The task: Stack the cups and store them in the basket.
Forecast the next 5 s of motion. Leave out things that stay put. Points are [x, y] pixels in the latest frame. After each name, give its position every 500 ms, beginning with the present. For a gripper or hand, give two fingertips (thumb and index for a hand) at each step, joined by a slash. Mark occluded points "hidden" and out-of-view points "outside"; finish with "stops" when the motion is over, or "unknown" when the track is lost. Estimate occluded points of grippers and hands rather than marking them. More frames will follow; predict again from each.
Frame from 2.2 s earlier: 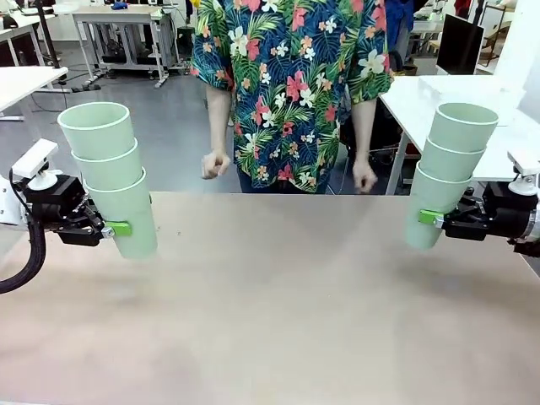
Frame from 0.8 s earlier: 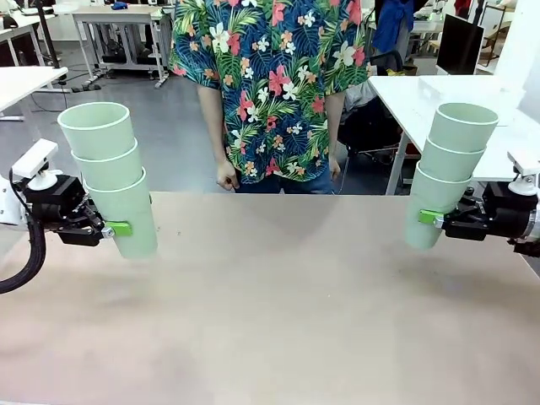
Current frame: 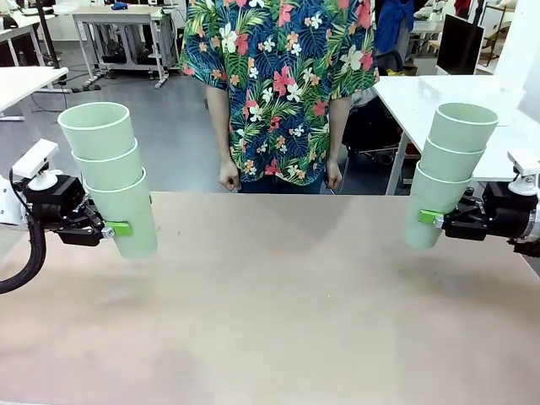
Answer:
white plastic basket: [467, 101] [467, 101] [467, 101] [467, 101] [467, 101] [467, 101] [467, 101] [467, 101] [468, 101] [462, 100] [448, 99]
hand on the left: [238, 189]/[231, 190] [245, 188]/[238, 190] [262, 189]/[255, 192] [293, 187]/[286, 190] [320, 172]/[314, 175] [348, 157]/[342, 159] [357, 157]/[351, 160] [367, 157]/[361, 160] [364, 158]/[358, 162] [368, 156]/[362, 160] [391, 141]/[386, 147]
hand on the right: [329, 185]/[333, 188] [325, 171]/[327, 174] [322, 162]/[324, 166] outside outside outside outside [397, 87]/[397, 96] [417, 81]/[416, 94] [426, 76]/[425, 89] [415, 74]/[414, 82]

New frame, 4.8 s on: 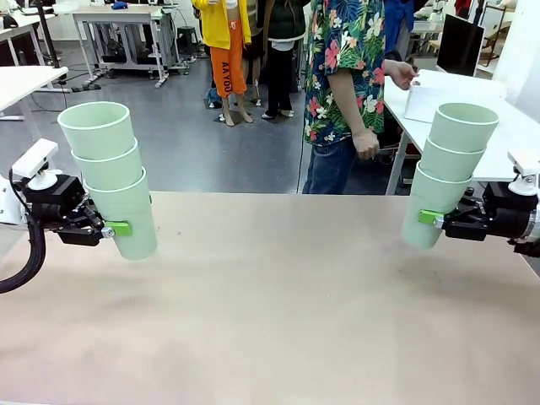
white plastic basket: [453, 99] [440, 99] [428, 100] [426, 100] [420, 98] [413, 98] [381, 116] [342, 138] [313, 144] [283, 151] [283, 181]
hand on the left: [378, 152]/[373, 157] [412, 126]/[406, 132] [445, 100]/[440, 108] [444, 98]/[438, 105] [440, 97]/[435, 104] [422, 100]/[416, 106] [360, 109]/[357, 118] [287, 119]/[289, 132] [252, 120]/[253, 132] [217, 121]/[217, 132] [203, 149]/[207, 159]
hand on the right: [417, 75]/[416, 84] [413, 72]/[411, 79] [410, 69]/[406, 73] [414, 70]/[409, 73] [417, 68]/[411, 73] [413, 66]/[409, 75] [402, 82]/[403, 87] [389, 101]/[396, 102] [371, 113]/[376, 119] [354, 126]/[356, 137] [363, 152]/[369, 163]

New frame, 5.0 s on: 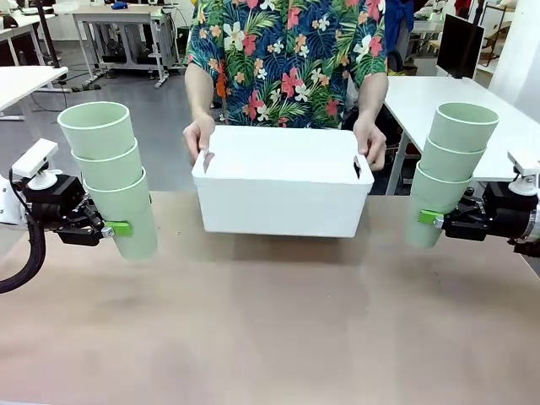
stack of green cups: [115, 178] [115, 178] [115, 178] [115, 178] [115, 178] [115, 178] [115, 178] [129, 167] [166, 138] [203, 110] [233, 115]
white plastic basket: [283, 181] [278, 211] [282, 210] [285, 209] [286, 208] [287, 207] [289, 207] [288, 207] [287, 209] stops
hand on the left: [203, 149]/[207, 159] [192, 178]/[197, 187] [194, 178]/[200, 187] [194, 176]/[200, 185] [193, 173]/[200, 182] [192, 178]/[200, 187] [193, 193]/[203, 203] [194, 202]/[204, 211] [193, 203]/[203, 212] stops
hand on the right: [363, 152]/[369, 163] [364, 181]/[370, 192] [367, 178]/[375, 189] [371, 177]/[379, 188] [375, 175]/[383, 187] [378, 169]/[386, 181] [378, 158]/[387, 171] [376, 155]/[386, 169] [375, 157]/[385, 171] [375, 160]/[384, 174] [373, 163]/[382, 176]
robot's left gripper: [131, 228]/[150, 199] [131, 228]/[150, 199] [131, 228]/[150, 199] [131, 228]/[150, 199] [131, 228]/[150, 199] [131, 228]/[150, 199] [131, 228]/[150, 199] [135, 225]/[153, 196] [170, 172]/[184, 149] [196, 148]/[205, 131] [223, 165]/[230, 149]

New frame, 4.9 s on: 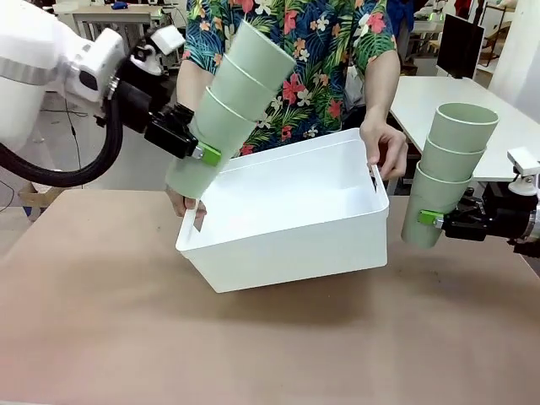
stack of green cups: [229, 110] [239, 124] [242, 130] [271, 150] [279, 171] [284, 194] [288, 210] [289, 216] [277, 242] [274, 246] [272, 242]
robot's left gripper: [220, 159]/[227, 143] [231, 174]/[237, 157] [229, 176]/[236, 159] [254, 190]/[257, 172] [261, 205]/[262, 188] [266, 227]/[266, 209] [268, 243]/[268, 225] [273, 243]/[272, 222] [272, 234]/[271, 212] [246, 199]/[250, 179] [163, 177]/[174, 157]

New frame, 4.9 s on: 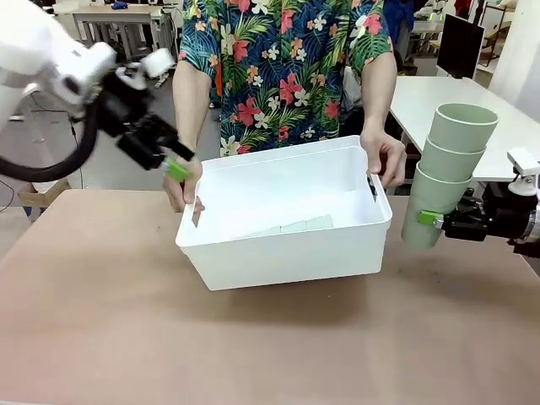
stack of green cups: [273, 243] [272, 239] [268, 235] [271, 234] [279, 235] [291, 237] [296, 237] [294, 238] [294, 240] stops
stack of green cups: [446, 174] [446, 174] [446, 174] [446, 174] [446, 174] [446, 174] [446, 174] [454, 141] [433, 97] [383, 79] [335, 89]
white plastic basket: [285, 213] [282, 210] [277, 208] [281, 206] [278, 202] [271, 195] [273, 195] [272, 195] [272, 197] stops
hand on the left: [189, 202]/[201, 208] [182, 181]/[192, 190] [177, 176]/[187, 186] [181, 172]/[190, 182] [181, 160]/[190, 170] [179, 143]/[186, 152] [183, 140]/[190, 149] [181, 140]/[188, 149] [182, 141]/[189, 149] stops
hand on the right: [375, 171]/[383, 185] [379, 177]/[386, 189] [375, 174]/[383, 186] [379, 176]/[386, 188] [377, 181]/[383, 192] [371, 189]/[376, 199] [372, 191]/[377, 202] [372, 193]/[376, 203] [374, 196]/[375, 206] stops
robot's left gripper: [181, 177]/[191, 157] [106, 185]/[122, 162] stops
robot's right gripper: [414, 195]/[416, 213] [414, 195]/[416, 214] [414, 195]/[416, 214] [414, 195]/[416, 214] [414, 195]/[416, 214] [414, 195]/[416, 214] [413, 195]/[416, 214] [422, 172]/[424, 190] [409, 130]/[404, 147] [371, 112]/[362, 131] [338, 126]/[327, 150]

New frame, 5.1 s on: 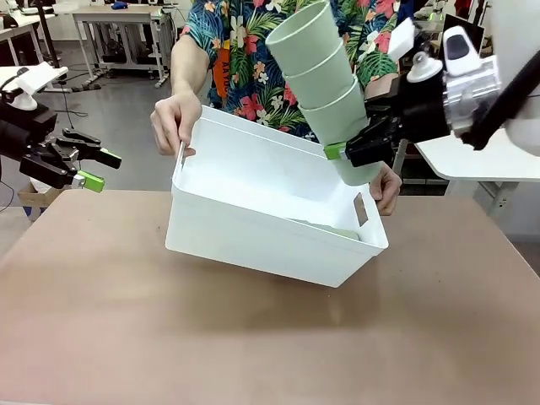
stack of green cups: [326, 93] [310, 122] [303, 151] [300, 159] [291, 167] [276, 174] [272, 185] [273, 191] [277, 193] [281, 195] [284, 203]
robot's right gripper: [334, 130]/[323, 154] [326, 151]/[315, 178] [321, 172]/[310, 200] [321, 175]/[310, 203] [306, 182]/[295, 209] [298, 183]/[288, 211] [294, 191]/[285, 219] [293, 194]/[284, 222] [295, 188]/[285, 220] [303, 169]/[290, 200] [342, 130]/[328, 155]

